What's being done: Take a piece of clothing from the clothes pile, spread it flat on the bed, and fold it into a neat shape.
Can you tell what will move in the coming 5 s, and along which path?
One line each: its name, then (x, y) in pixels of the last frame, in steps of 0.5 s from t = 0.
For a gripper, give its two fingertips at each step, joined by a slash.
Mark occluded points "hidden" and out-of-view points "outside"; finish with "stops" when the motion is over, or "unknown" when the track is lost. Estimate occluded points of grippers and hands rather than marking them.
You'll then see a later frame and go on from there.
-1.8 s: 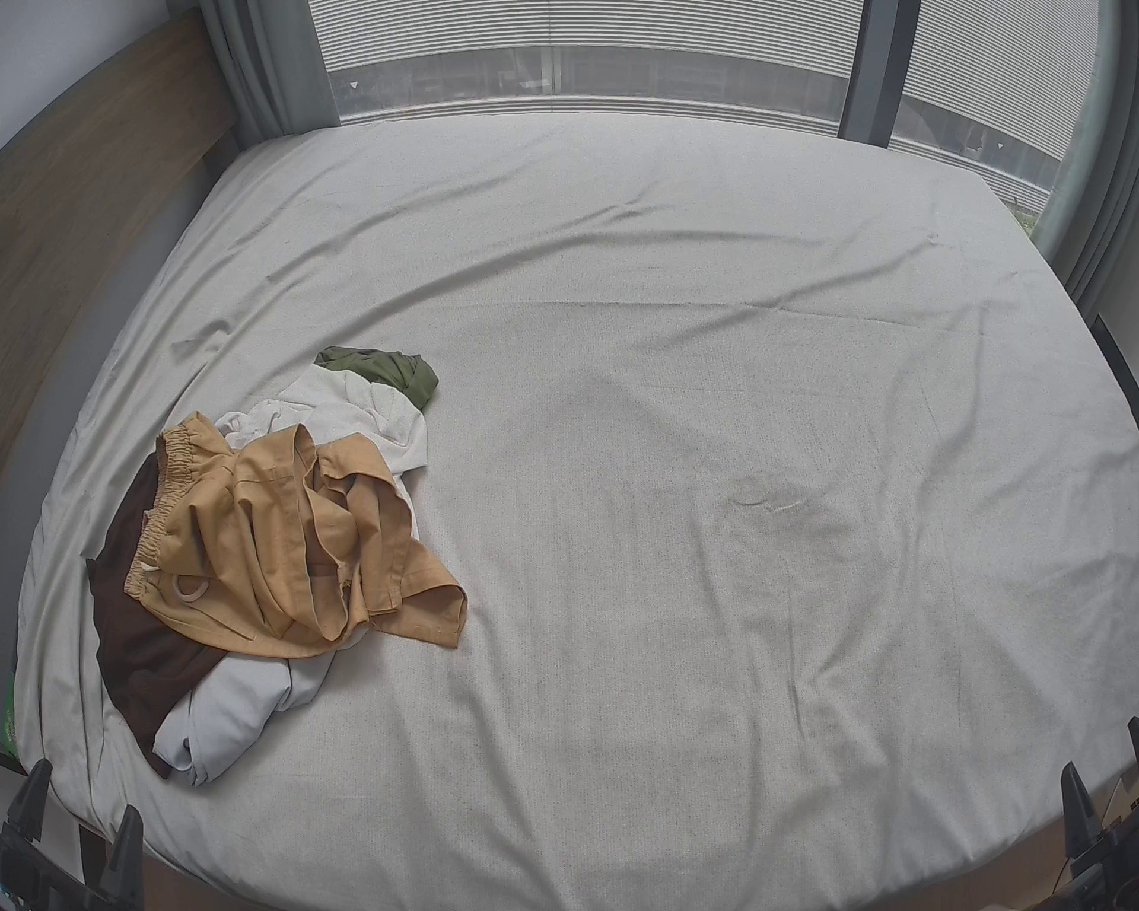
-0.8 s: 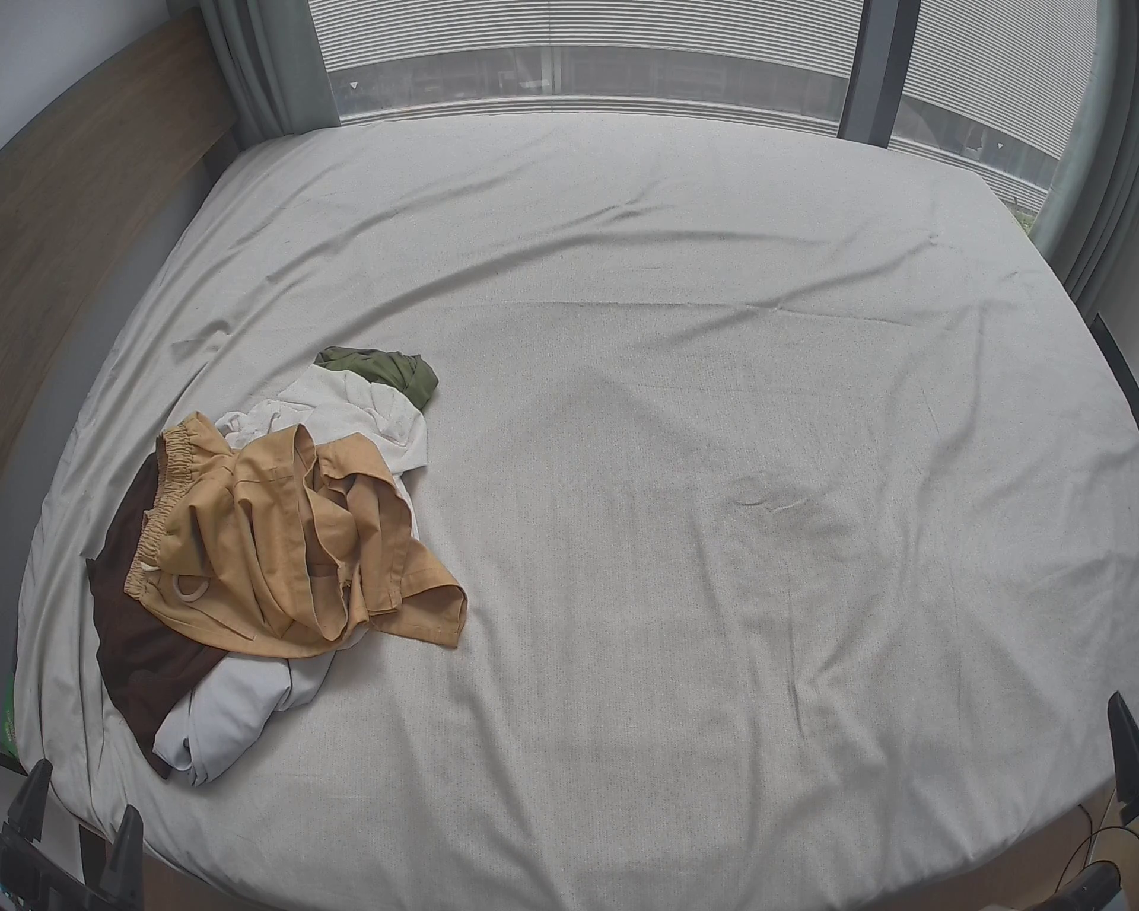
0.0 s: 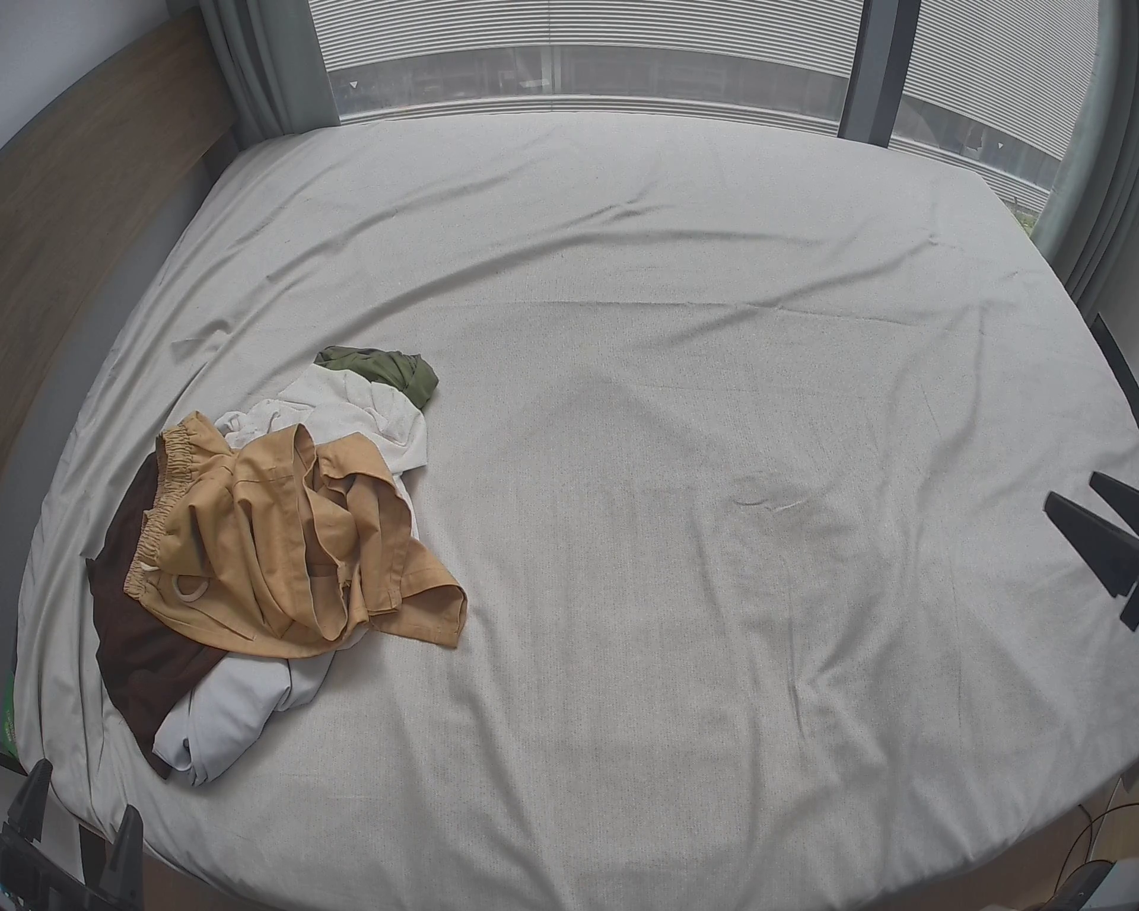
robot's right gripper: (1047, 480)/(1091, 462) (905, 429)/(960, 437) (797, 469)/(866, 470) (700, 490)/(779, 484) (584, 541)/(672, 524) (496, 568)/(587, 547) (437, 595)/(524, 572) (425, 611)/(508, 590) (396, 633)/(477, 612) (379, 631)/(459, 613) (426, 620)/(431, 619)

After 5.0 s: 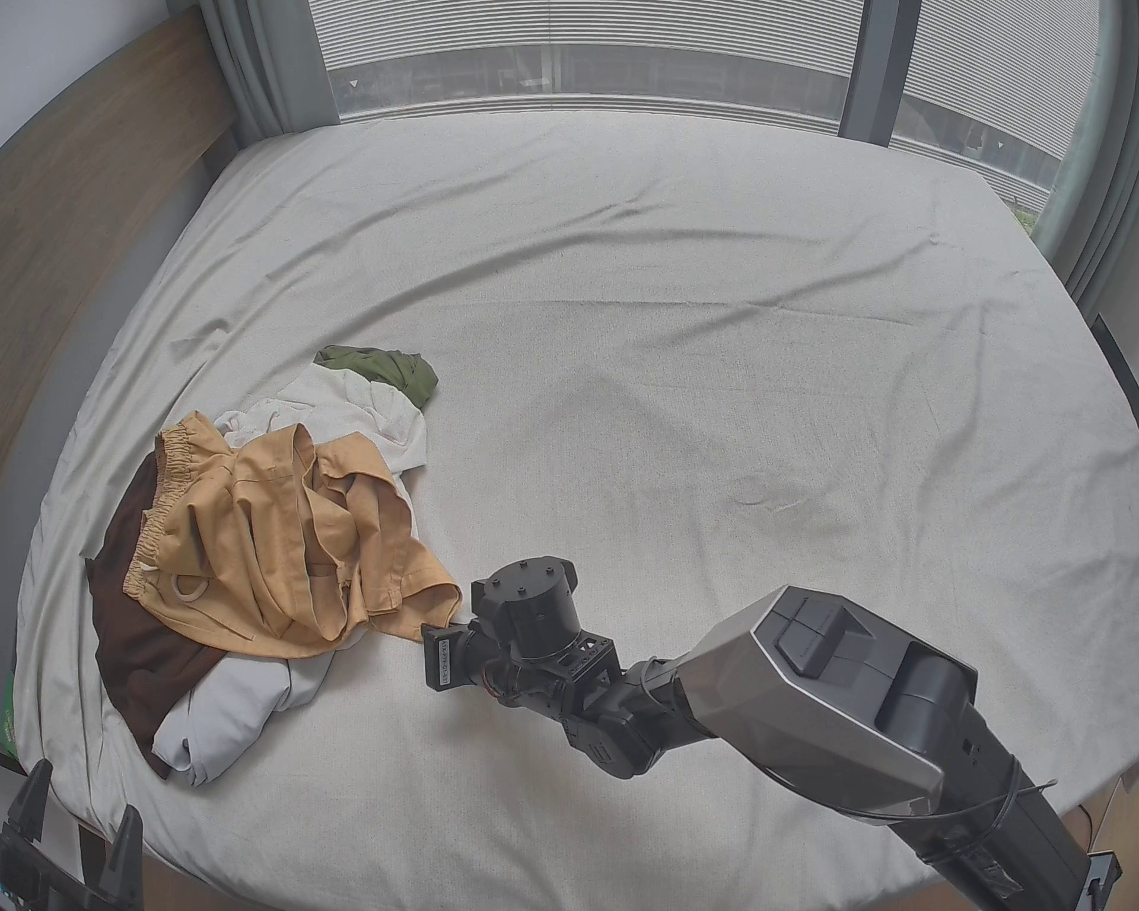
tan shorts: (285, 546) (287, 548) (294, 557) (313, 568) (354, 592) (395, 615) (442, 632) (488, 649) (521, 659) (555, 669) (576, 676)
robot's right gripper: (426, 620)/(431, 619) (440, 627)/(445, 627) (480, 658)/(485, 657) (539, 670)/(544, 669) (600, 693)/(605, 692) (641, 728)/(646, 727) (706, 715)/(710, 714) (759, 709)/(764, 708) (807, 708)/(812, 707) (827, 723)/(831, 722) (846, 721)/(850, 720)

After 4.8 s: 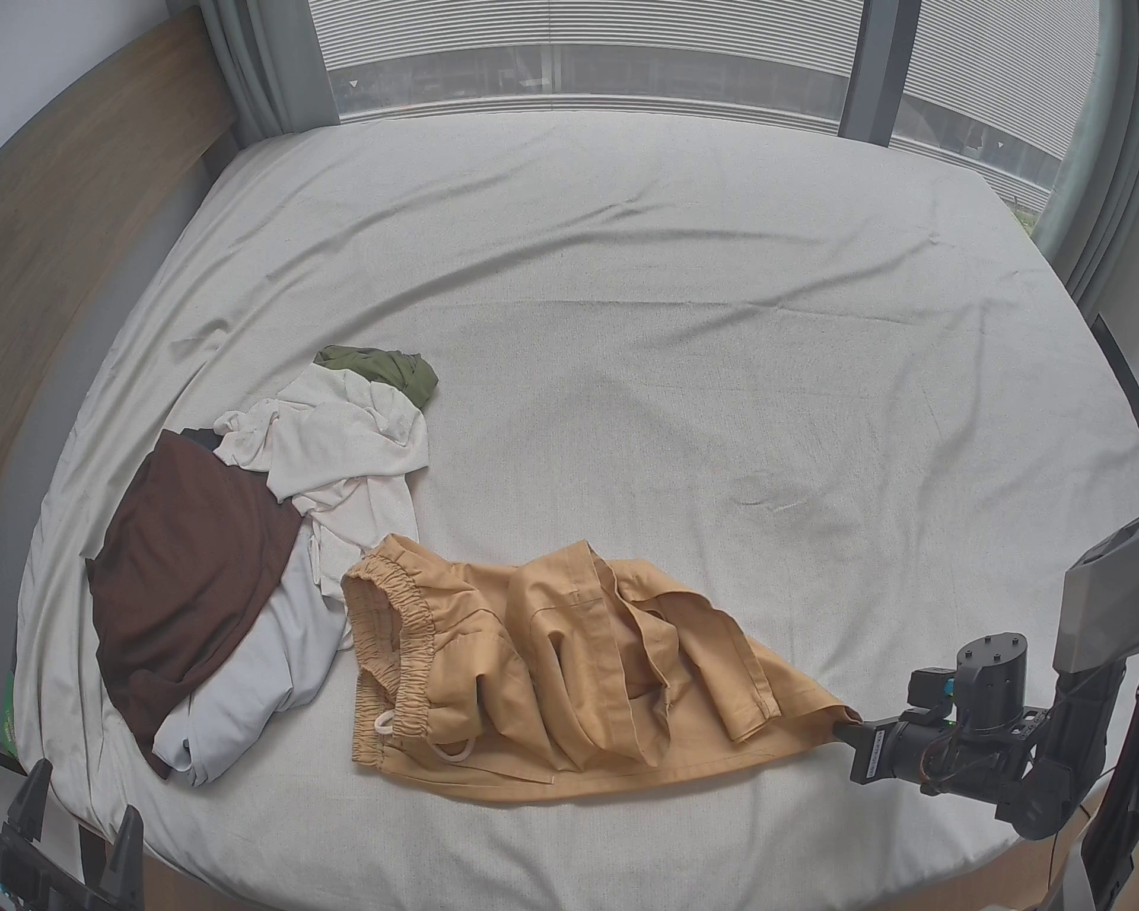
tan shorts: (571, 674) (584, 680) (593, 683) stops
robot's left gripper: (49, 760)/(131, 807) (49, 760)/(131, 807) (49, 761)/(132, 808) (50, 760)/(133, 809) (53, 761)/(137, 813) (55, 761)/(141, 817) (49, 754)/(136, 813) outside (129, 391)/(167, 397) (251, 450)/(317, 459) (308, 530)/(370, 524)
robot's right gripper: (841, 722)/(845, 721) (850, 727)/(854, 726) (848, 731)/(862, 729) (828, 687)/(895, 677) (815, 656)/(878, 630) (711, 652)/(778, 608) (669, 581)/(737, 543) (670, 587)/(735, 550) (670, 602)/(731, 560) (680, 611)/(739, 570) (678, 609)/(737, 569)

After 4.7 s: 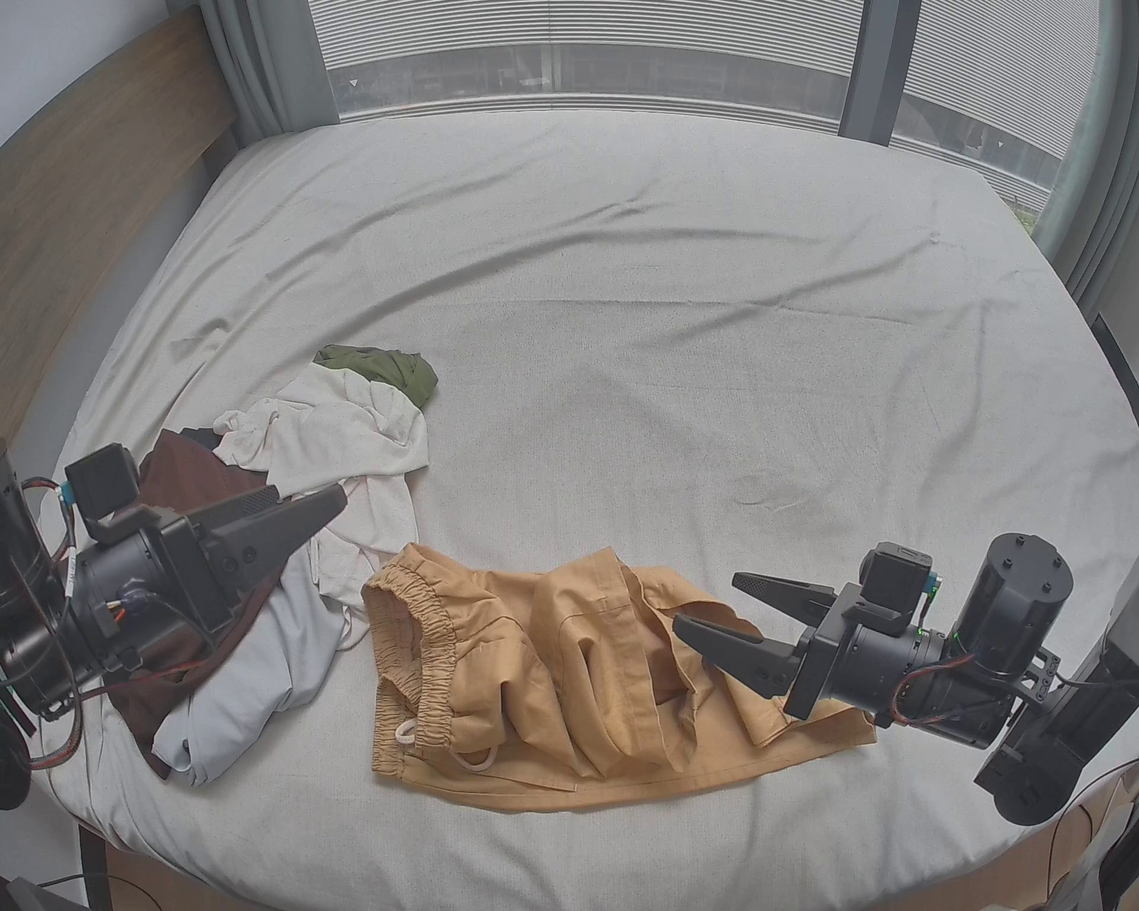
robot's left gripper: (278, 495)/(339, 496) (326, 556)/(389, 553) (356, 619)/(420, 613) (390, 622)/(453, 617) (422, 644)/(482, 634) (453, 640)/(506, 613) (461, 623)/(506, 588) (478, 626)/(526, 594) (497, 624)/(512, 614) (482, 585)/(485, 583) (464, 605)/(480, 599)

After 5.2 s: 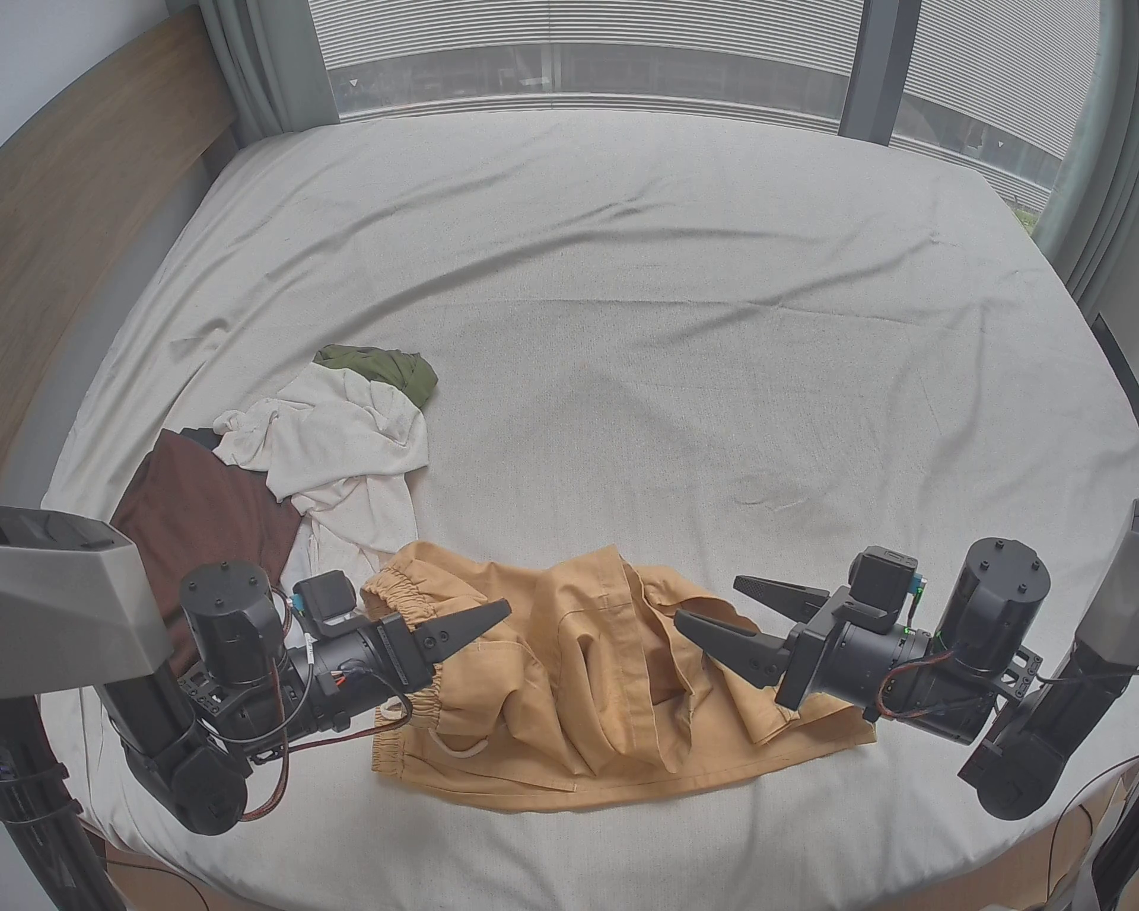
robot's left gripper: (458, 624)/(508, 608) (461, 631)/(513, 615) (481, 620)/(484, 619) (462, 603)/(466, 602) (448, 585)/(451, 584) (451, 585)/(454, 585) (452, 587)/(456, 586) (451, 585)/(455, 584) (449, 579)/(452, 578) (454, 589)/(457, 588) (455, 590)/(458, 589)
robot's right gripper: (681, 610)/(740, 576) (681, 610)/(740, 576) (678, 619)/(737, 585) (647, 638)/(708, 600) (594, 628)/(658, 596) (593, 584)/(658, 565) (608, 578)/(614, 577) (626, 582)/(629, 581) (712, 642)/(715, 641) (724, 646)/(727, 645) (669, 640)/(707, 625)

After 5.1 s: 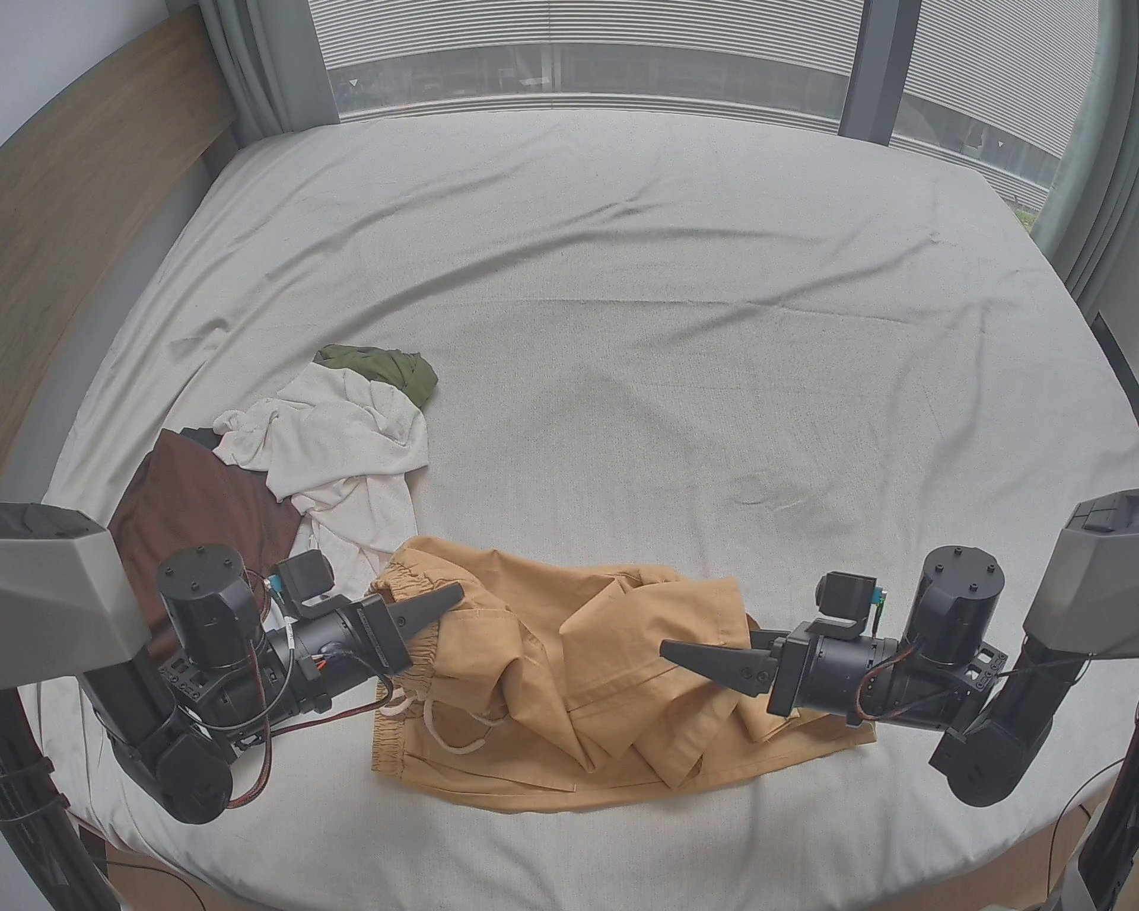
tan shorts: (593, 681) (593, 681) (593, 681) (591, 673) (591, 663) (591, 657) (591, 647) (591, 635) (592, 620) (601, 603) (609, 589)
robot's left gripper: (455, 590)/(458, 589) (455, 589)/(458, 589) (454, 584)/(457, 583) (446, 542)/(449, 541) (435, 510)/(438, 509) (422, 508)/(425, 507) (409, 491)/(413, 490) (384, 467)/(387, 466) (361, 456)/(364, 455) stops
robot's right gripper: (662, 644)/(701, 628) (650, 668)/(683, 651) (668, 664)/(670, 663) (683, 617)/(685, 616) (720, 563)/(722, 562) (740, 523)/(741, 523) (758, 497)/(759, 497) (778, 461)/(779, 461) (816, 427)/(817, 427) (857, 394)/(858, 395) (884, 380)/(885, 381)

